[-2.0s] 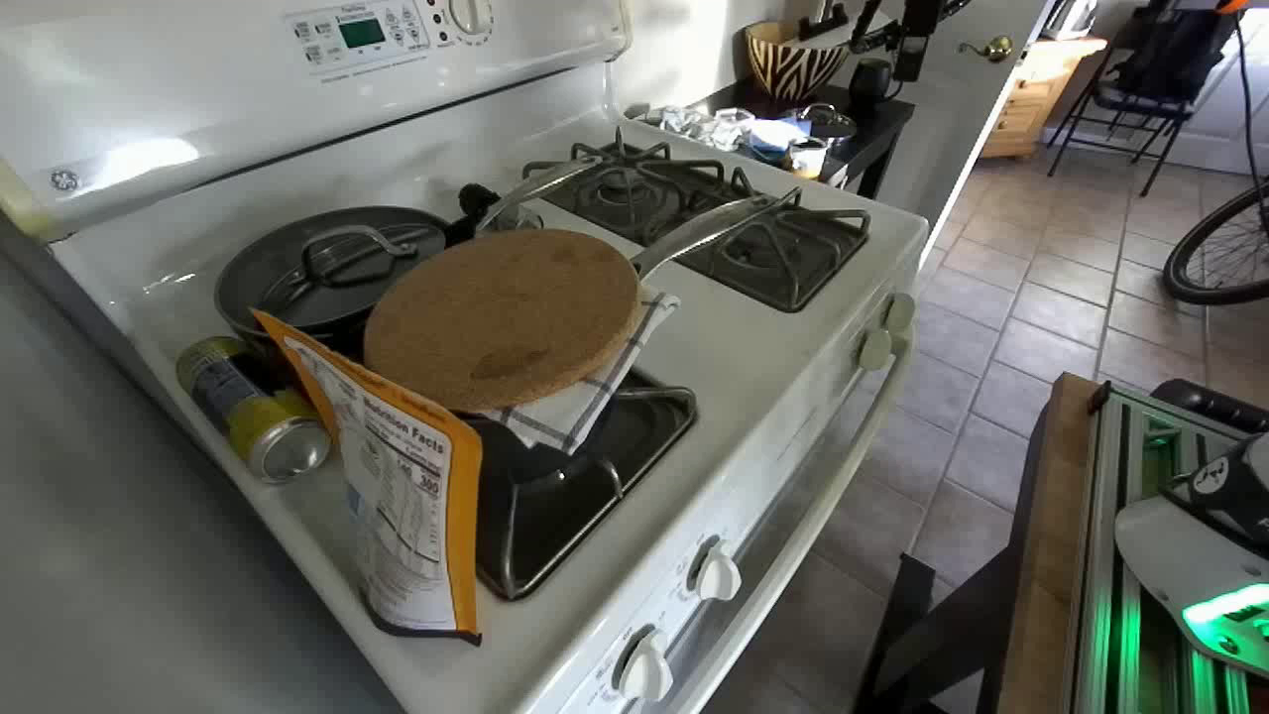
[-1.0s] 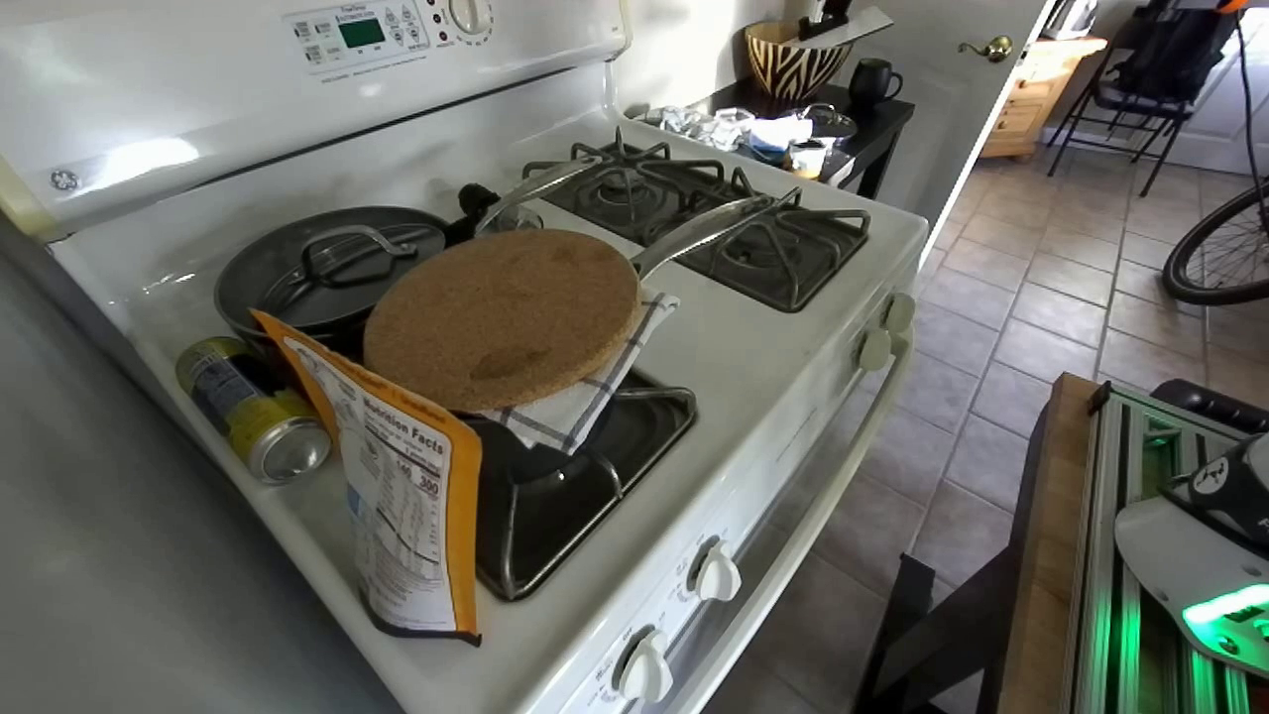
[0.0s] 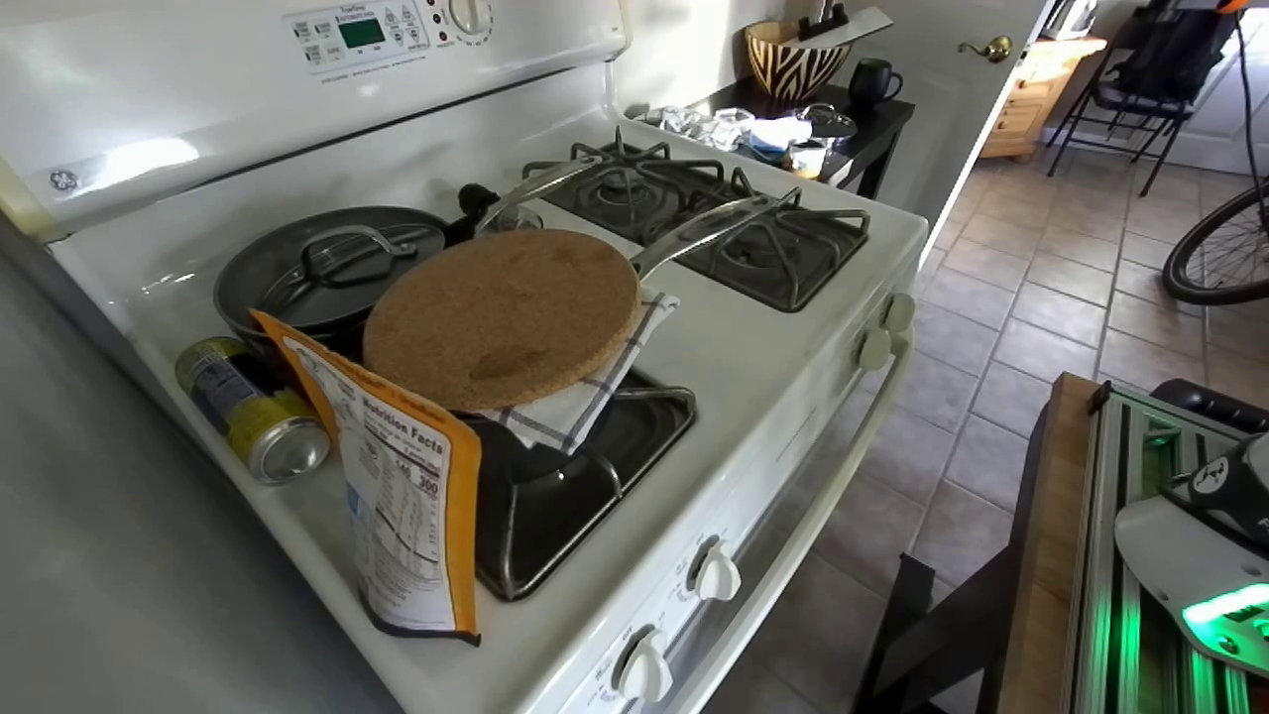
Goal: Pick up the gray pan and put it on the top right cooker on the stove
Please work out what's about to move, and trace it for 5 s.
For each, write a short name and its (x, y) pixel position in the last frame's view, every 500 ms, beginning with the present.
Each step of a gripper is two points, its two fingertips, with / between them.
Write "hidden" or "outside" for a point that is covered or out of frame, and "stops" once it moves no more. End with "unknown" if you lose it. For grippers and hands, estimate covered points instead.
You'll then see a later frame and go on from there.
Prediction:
gripper: outside (548, 14)/(594, 53) (472, 99)/(531, 129) (505, 122)/(556, 143) (512, 149)/(557, 169) (502, 188)/(540, 210) (502, 213)/(538, 235) (504, 216)/(534, 236) (499, 214)/(528, 233) (502, 220)/(526, 239) (511, 236)/(517, 241)

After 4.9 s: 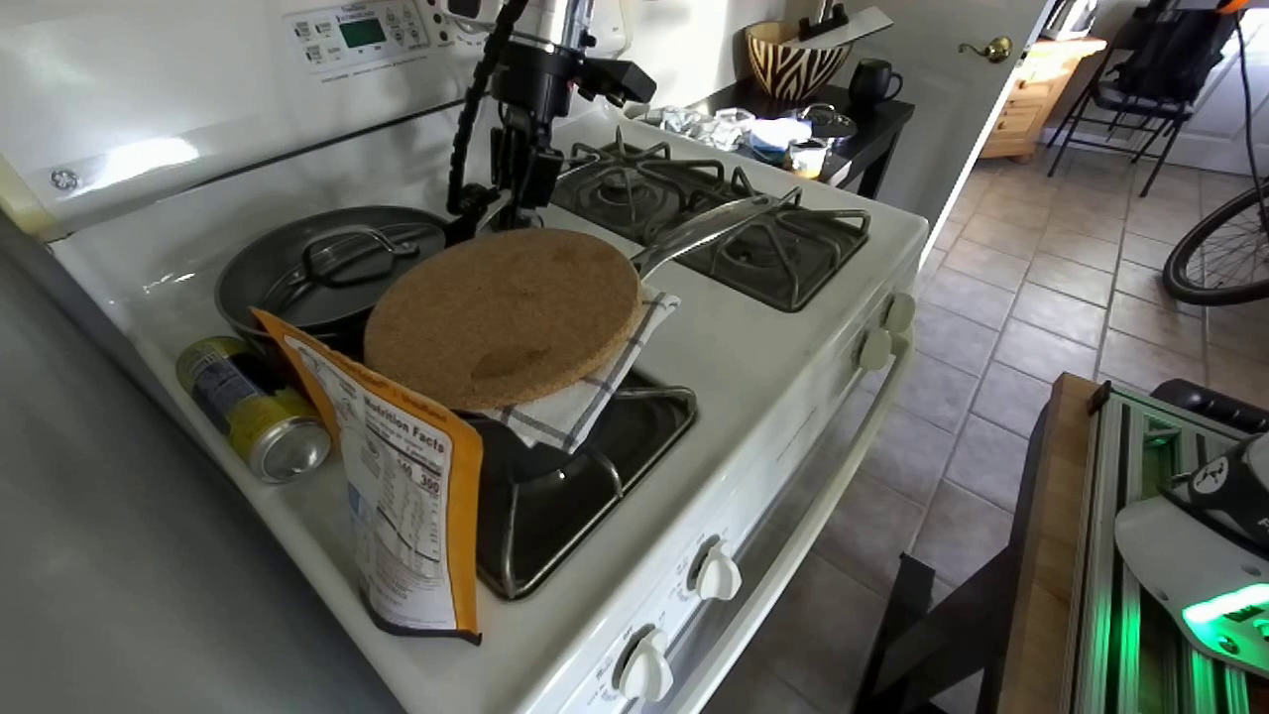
gray frying pan: (351, 276) (351, 274) (342, 258) (333, 241) (351, 230) (391, 213) (448, 189) (504, 165) (565, 139) (579, 147) (646, 155)
glass lid with metal handle: (351, 262) (351, 260) (342, 251) (333, 242) (353, 229) (391, 210) (444, 184) (497, 158) (557, 133) (570, 139) (638, 149)
gripper: (510, 234)/(518, 242) (512, 235)/(513, 237) (496, 208)/(497, 209) (484, 207)/(486, 209) (502, 218)/(505, 218) (529, 176)/(530, 176) (580, 161)/(581, 161) (629, 153)/(630, 153) (687, 138)/(687, 138) (701, 149)/(701, 149) (749, 162)/(749, 163)

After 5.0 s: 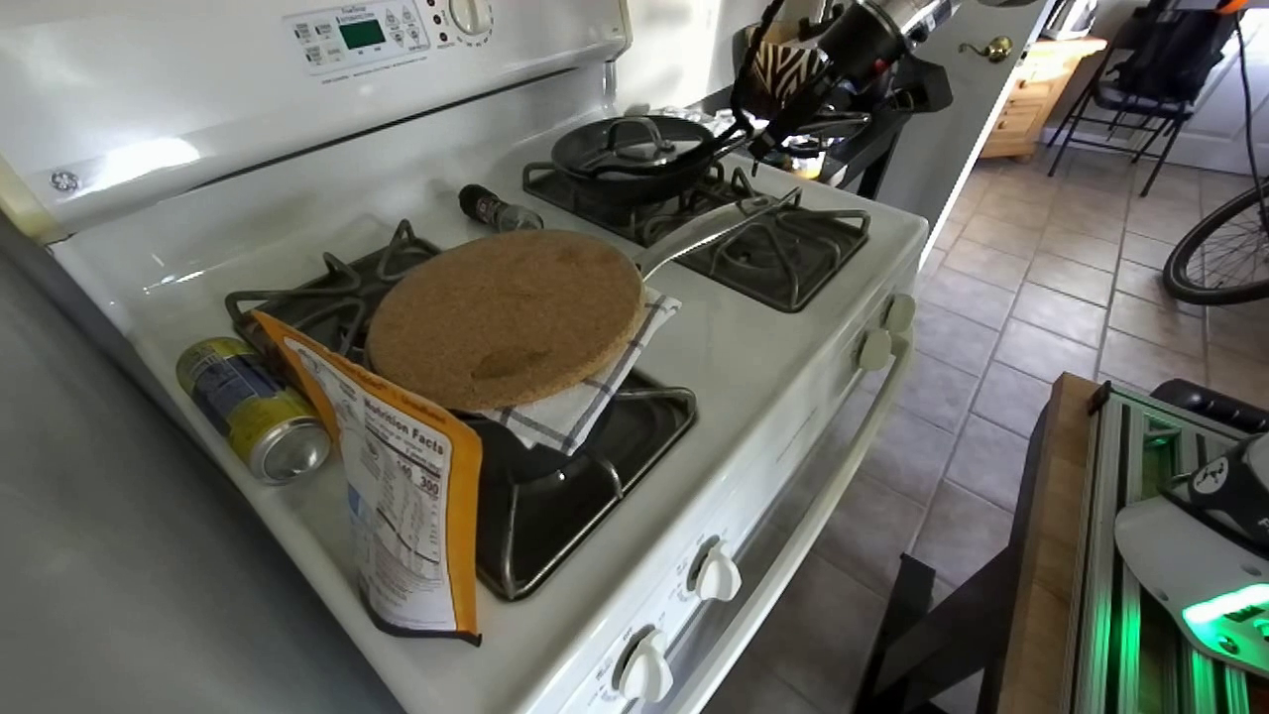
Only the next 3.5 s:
gray frying pan: (646, 155) (659, 132) (659, 136) (650, 141) stops
glass lid with metal handle: (638, 149) (651, 126) (651, 130) (641, 135) stops
gripper: (749, 162)/(749, 163) (755, 142)/(755, 143) (755, 150)/(754, 150) (738, 151)/(737, 151) (739, 168)/(738, 169) (755, 150)/(747, 158) (787, 129)/(775, 140) (812, 47)/(795, 63)

